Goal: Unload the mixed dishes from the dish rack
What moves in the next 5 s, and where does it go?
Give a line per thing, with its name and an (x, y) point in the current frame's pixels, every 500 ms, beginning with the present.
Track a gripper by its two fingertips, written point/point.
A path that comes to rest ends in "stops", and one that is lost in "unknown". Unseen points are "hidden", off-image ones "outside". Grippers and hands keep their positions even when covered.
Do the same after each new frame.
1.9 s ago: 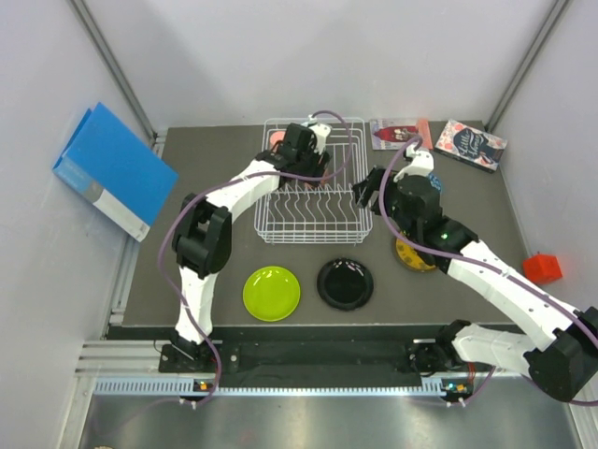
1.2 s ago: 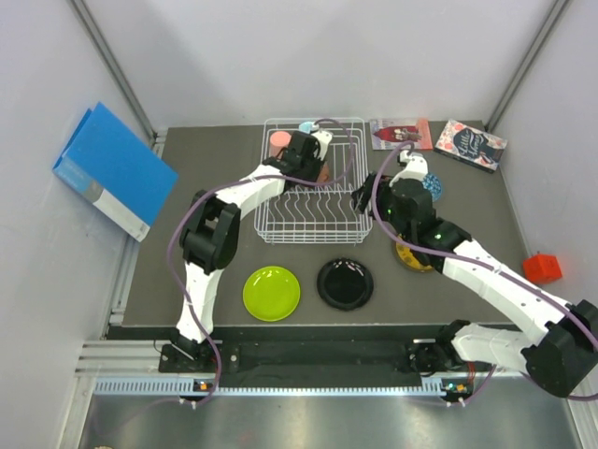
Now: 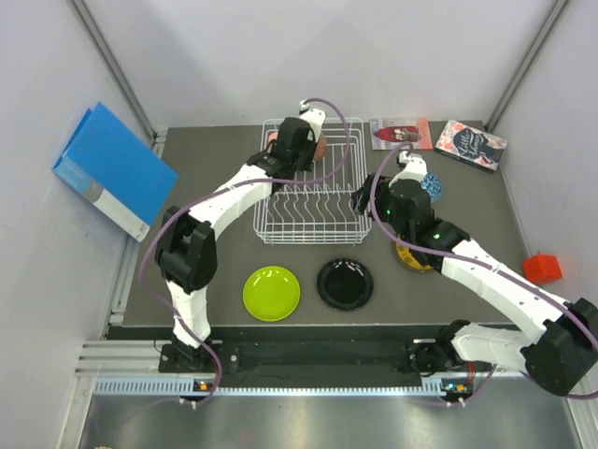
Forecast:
small pink patterned mug: (313, 147) (322, 142) (329, 160) (334, 168) (339, 173) (344, 178) (366, 170) (358, 192) (348, 193) (340, 197) (332, 201)
robot's left gripper: (305, 154)/(309, 155) (319, 150)/(322, 150) (328, 165)/(328, 164) (332, 182)/(331, 180) (337, 188)/(336, 186) (339, 195)/(337, 190) (293, 154)/(319, 151) (276, 175)/(313, 180) (298, 191)/(327, 196) (313, 189)/(335, 194) (320, 191)/(330, 194)
robot's right gripper: (354, 195)/(380, 198) (362, 176)/(384, 181) (367, 182)/(385, 185) (363, 184)/(380, 186) (351, 174)/(367, 176) (355, 175)/(356, 175) (387, 164)/(388, 164) (370, 192)/(371, 192) (360, 189)/(361, 189) (347, 197)/(348, 197) (346, 195)/(347, 195)

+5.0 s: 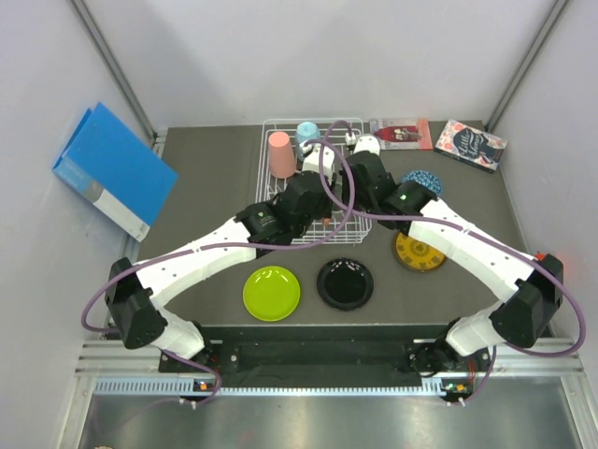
small pink patterned mug: (332, 201) (332, 201) (332, 201) (333, 202) (304, 182) (233, 130) (227, 159) (221, 171) (221, 173) hidden hidden
robot's left gripper: (321, 191)/(331, 194) (316, 191)/(327, 194) (321, 193)/(322, 193) (325, 196)/(325, 196) (287, 179)/(288, 179) (208, 123)/(209, 123) (216, 166)/(217, 166) (207, 171)/(207, 170) (201, 182)/(217, 173) (189, 147)/(215, 129) (257, 148)/(289, 146)
robot's right gripper: (346, 196)/(347, 195) (344, 195)/(345, 195) (343, 196)/(344, 195) (335, 189)/(353, 186) (378, 169)/(406, 173) (388, 184)/(415, 189) (397, 191)/(425, 196) (392, 197)/(420, 201) (389, 197)/(417, 201) (386, 200)/(413, 203) (381, 203)/(408, 207)

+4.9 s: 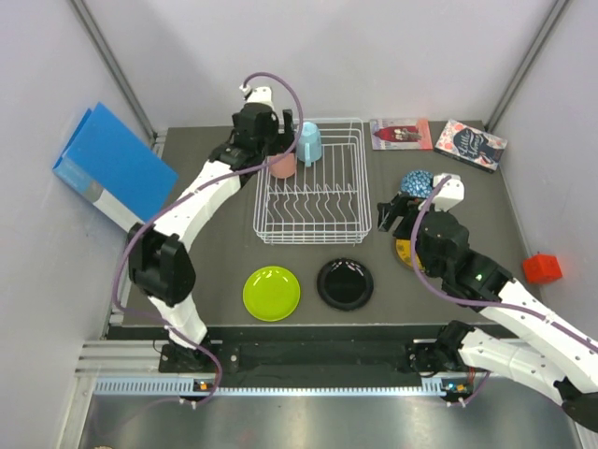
tall pink cup: (281, 154) (281, 154) (283, 153) (284, 146) (283, 144) stops
robot's left gripper: (257, 141)/(289, 139) (261, 156)/(291, 155) (268, 155)/(296, 154) (276, 150)/(283, 150) (262, 150)/(281, 149) (271, 149)/(293, 147) (296, 149)/(315, 148) (295, 165)/(313, 164) (301, 165)/(315, 164) (302, 165)/(309, 163) (304, 163)/(308, 163)
robot's right gripper: (381, 203)/(408, 206) (377, 205)/(405, 208) (373, 207)/(400, 209) (370, 207)/(397, 210) (369, 208)/(395, 210) (363, 205)/(390, 207) (358, 199)/(385, 201) (363, 202)/(390, 204) (367, 205)/(394, 207) stops

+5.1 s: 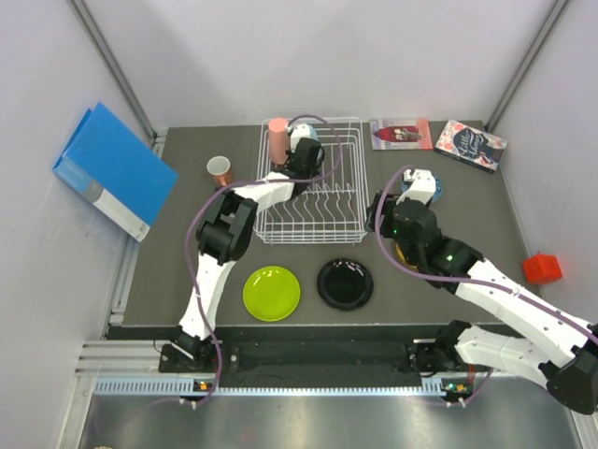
light blue mug: (307, 143) (306, 151) (320, 147) (325, 135) (321, 139) (325, 129) (334, 144) (345, 158) (351, 167) (361, 167) (408, 161)
robot's left gripper: (304, 165)/(307, 165) (304, 173)/(308, 173) (315, 169)/(319, 168) (321, 159)/(325, 158) (328, 161)/(330, 158) (329, 149)/(328, 146) (335, 170)/(334, 167) (342, 178)/(341, 175) (348, 190)/(347, 186) (348, 189)/(344, 177) (315, 170)/(314, 154)
robot's right gripper: (370, 208)/(397, 210) (371, 211)/(397, 214) (372, 211)/(398, 214) (374, 209)/(401, 213) (383, 197)/(407, 203) (377, 189)/(392, 195) (365, 174)/(376, 178) (360, 171)/(371, 175) (360, 169)/(362, 169) (371, 172)/(372, 172) (425, 166)/(427, 167)

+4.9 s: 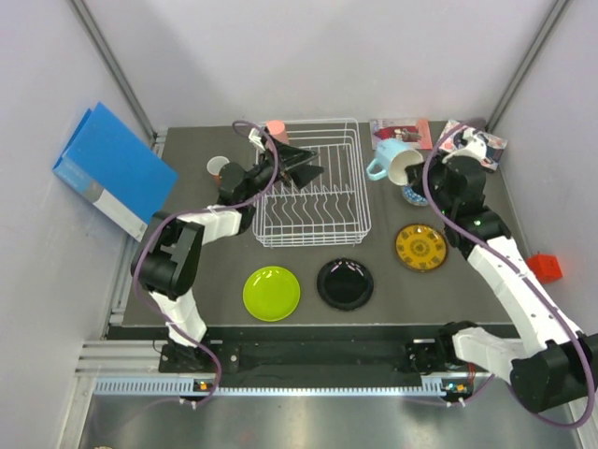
light blue mug: (396, 161) (462, 161) (466, 177) (463, 185) (460, 186) (464, 186) stops
robot's left gripper: (323, 168)/(318, 152) (283, 179)/(304, 168) (247, 202)/(275, 189) (247, 212)/(275, 199) (250, 215)/(277, 202) (250, 217)/(278, 204) (243, 191)/(273, 179) (263, 146)/(293, 140) (256, 140)/(284, 133) (260, 136)/(288, 130) (263, 137)/(291, 131)
robot's right gripper: (411, 168)/(412, 168) (475, 174)/(476, 175) (476, 191)/(477, 193) (472, 197)/(473, 198) (467, 196)/(471, 201) (467, 172)/(478, 188) (428, 136)/(439, 150) (363, 182)/(378, 183) (357, 192)/(372, 192) (349, 202)/(363, 201) (348, 204)/(361, 204)

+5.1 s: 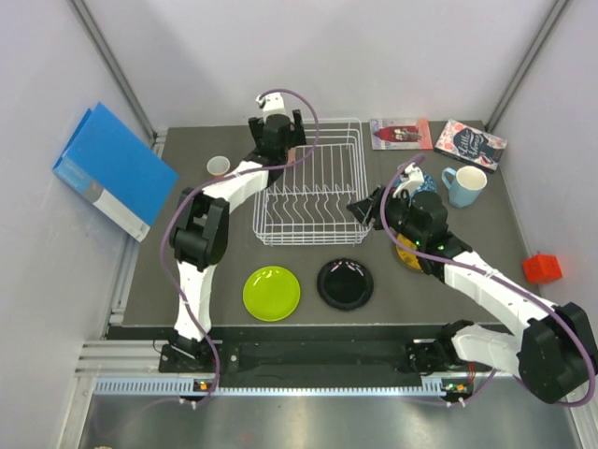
tall pink cup: (281, 142) (281, 142) hidden hidden (283, 143) (297, 115) (330, 132) (337, 154) (337, 166) (342, 166) (374, 153)
robot's left gripper: (267, 134)/(296, 129) (268, 133)/(297, 128) (270, 143)/(297, 139) (270, 145)/(290, 142) (268, 149)/(288, 146) (280, 113)/(302, 109) (324, 141)/(326, 135) (334, 161)/(326, 148) (335, 174)/(327, 160) (336, 177)/(329, 163) (304, 144)/(321, 139)
robot's right gripper: (348, 206)/(361, 205) (348, 207)/(362, 207) (347, 209)/(361, 209) (345, 211)/(358, 211) (345, 209)/(358, 209) (356, 198)/(369, 198) (369, 191)/(382, 190) (367, 188)/(380, 186) (355, 167)/(365, 166) (354, 174)/(355, 174) (390, 162)/(391, 162)

